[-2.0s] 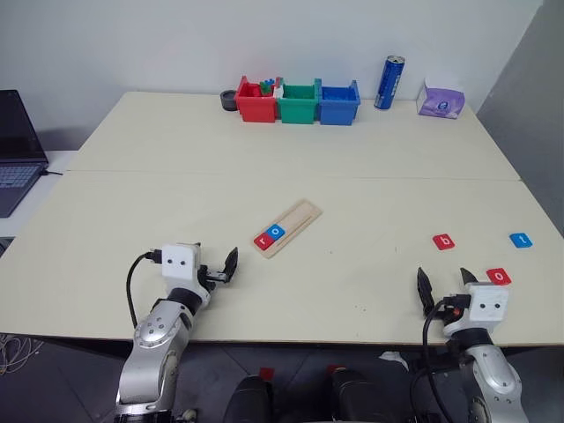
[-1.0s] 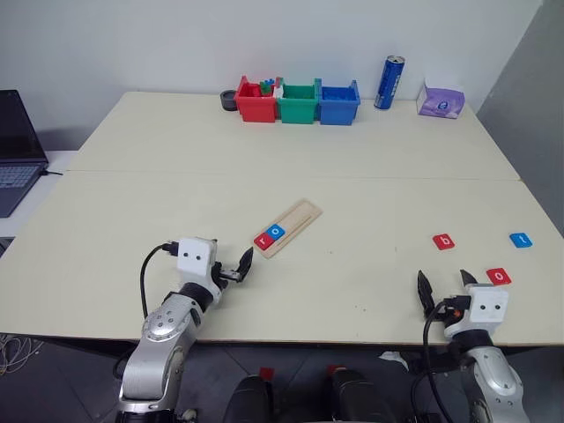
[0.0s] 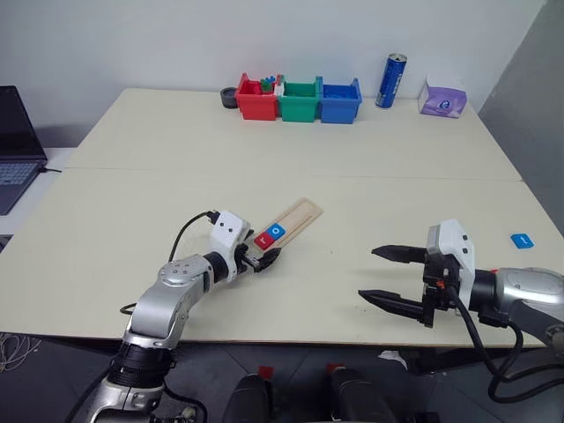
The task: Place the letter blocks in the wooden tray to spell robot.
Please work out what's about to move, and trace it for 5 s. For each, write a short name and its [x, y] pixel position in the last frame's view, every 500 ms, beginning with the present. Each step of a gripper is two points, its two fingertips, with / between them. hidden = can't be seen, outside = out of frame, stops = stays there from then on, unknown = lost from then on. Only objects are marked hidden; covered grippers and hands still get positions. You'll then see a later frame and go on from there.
wooden tray: [286, 228] [286, 228] [287, 228] [289, 228] [292, 240] [339, 277] [362, 288] [368, 286] [367, 286] [364, 286] [362, 285]
red letter r block: [264, 241] [264, 241] [264, 241] [266, 241] [266, 250] [304, 273] [326, 279] [332, 278] [331, 278] [329, 276] [326, 276]
blue letter o block: [275, 232] [276, 231] [277, 232] [279, 233] [280, 241] [322, 273] [344, 282] [350, 280] [349, 280] [345, 278] [344, 278]
blue letter t block: [523, 241] [523, 241] [523, 241] [523, 241] [523, 241] [533, 248] [530, 246] [530, 246] [530, 246] hidden [523, 240]
left gripper: [253, 231]/[281, 248] [258, 232]/[284, 247] [261, 232]/[285, 249] [262, 234]/[284, 250] [263, 238]/[282, 262] [308, 261]/[311, 293] [332, 267]/[330, 301] [338, 265]/[337, 304] [336, 263]/[335, 300] [316, 239]/[320, 277] [314, 232]/[324, 271]
right gripper: [358, 292]/[371, 252] [352, 298]/[364, 254] [351, 301]/[362, 255] [352, 303]/[360, 256] [360, 311]/[368, 263] [398, 322]/[412, 281] [410, 329]/[426, 288] [410, 328]/[426, 287] [410, 320]/[426, 278] [421, 263]/[453, 241] [428, 240]/[458, 234]

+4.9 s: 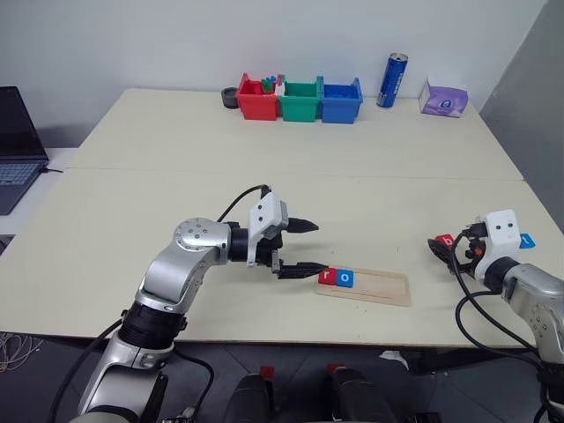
red letter b block: [445, 241] [442, 240] [444, 242] [443, 274] [437, 288] [436, 289] [435, 290] [413, 282] [391, 275] [374, 277] [366, 279]
left gripper: [319, 228]/[329, 267] [296, 249]/[304, 287] [287, 259]/[290, 300] [297, 262]/[297, 304] [302, 263]/[302, 305] [305, 263]/[304, 305] stops
right gripper: [428, 239]/[458, 234] [426, 244]/[455, 234] [434, 245]/[453, 237] [433, 277]/[452, 269] [425, 282]/[454, 275] [428, 294]/[450, 273] [433, 304]/[444, 269] [409, 294]/[418, 266] [386, 285]/[391, 264] [370, 286]/[374, 267] [362, 288]/[365, 269]

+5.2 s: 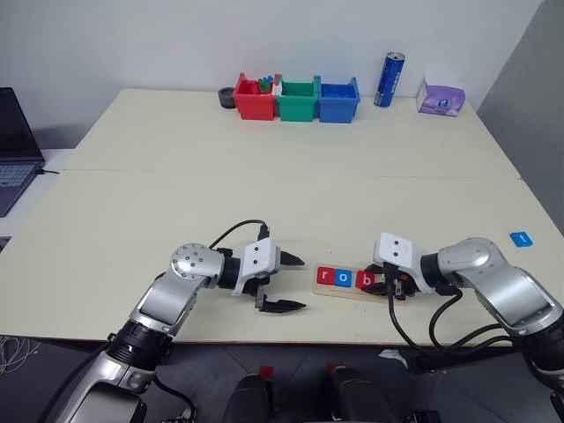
red letter b block: [365, 279] [364, 280] [363, 280] [361, 280] [359, 279] [358, 279] [358, 280] [355, 278] stops
red letter o block: hidden hidden hidden hidden hidden hidden hidden [497, 274] [492, 275] [462, 282] [427, 279]
left gripper: [305, 263]/[307, 306] [305, 262]/[308, 304] [307, 262]/[309, 303] [308, 262]/[310, 303] [307, 263]/[309, 304] [307, 264]/[311, 305] [312, 263]/[316, 305] [317, 263]/[321, 307] [316, 264]/[319, 307] stops
right gripper: [361, 288]/[364, 270] [362, 285]/[365, 259] [368, 281]/[371, 263] [375, 280]/[376, 275] [371, 279]/[373, 275] [394, 269]/[403, 260] [446, 261]/[471, 248] [473, 274]/[509, 265] [472, 272]/[503, 270] [450, 282]/[470, 277] [414, 274]/[440, 270]

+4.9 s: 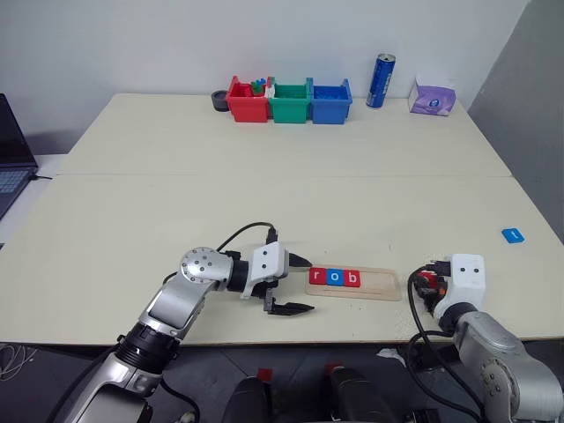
red letter o block: [427, 279] [427, 279] [429, 281] [430, 282] [417, 272] [382, 277] [376, 280] [374, 279] [374, 279] [372, 279] [369, 279]
right gripper: [416, 280]/[438, 276] [406, 248]/[447, 247] [420, 289]/[438, 259] [422, 298]/[426, 264] [409, 282]/[412, 262] [375, 286]/[377, 266] [369, 290]/[372, 271] [368, 290]/[369, 266] [374, 284]/[376, 259] [384, 278]/[386, 270] [379, 278]/[380, 272]

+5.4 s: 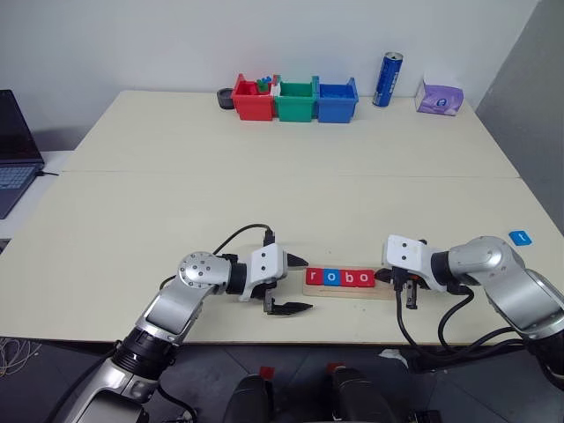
blue letter t block: [521, 238] hidden hidden [516, 234] hidden [496, 244] [447, 266] [434, 272] [435, 273] [432, 273] [429, 277]
right gripper: [375, 278]/[375, 273] [432, 248]/[455, 239] [482, 224]/[517, 221] [497, 222]/[530, 221] [504, 232]/[528, 226] [491, 243]/[512, 237] [438, 268]/[458, 262] [415, 264]/[451, 267] [419, 282]/[441, 260] [421, 300]/[429, 266] [416, 294]/[421, 269]

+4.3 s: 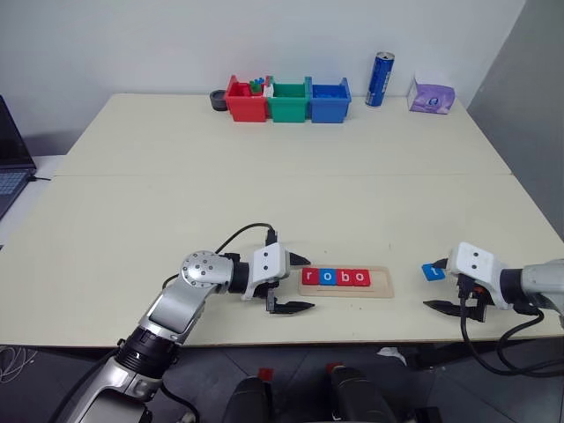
blue letter t block: [434, 271] [430, 275] [427, 279] [425, 282] [424, 285] [421, 285] [408, 282] [390, 281] [389, 280] stops
left gripper: [311, 263]/[316, 305] [310, 263]/[314, 305] [309, 263]/[313, 304] [309, 263]/[313, 304] [311, 263]/[315, 305] [312, 264]/[314, 307] [305, 264]/[308, 305] [295, 262]/[300, 302] stops
right gripper: [423, 302]/[432, 265] [418, 297]/[424, 268] [413, 291]/[417, 270] [409, 288]/[416, 267] [408, 291]/[425, 260] [414, 299]/[429, 274] [404, 290]/[411, 274] [388, 290]/[391, 271] [386, 290]/[389, 270] [383, 293]/[384, 263] [393, 290]/[393, 269]

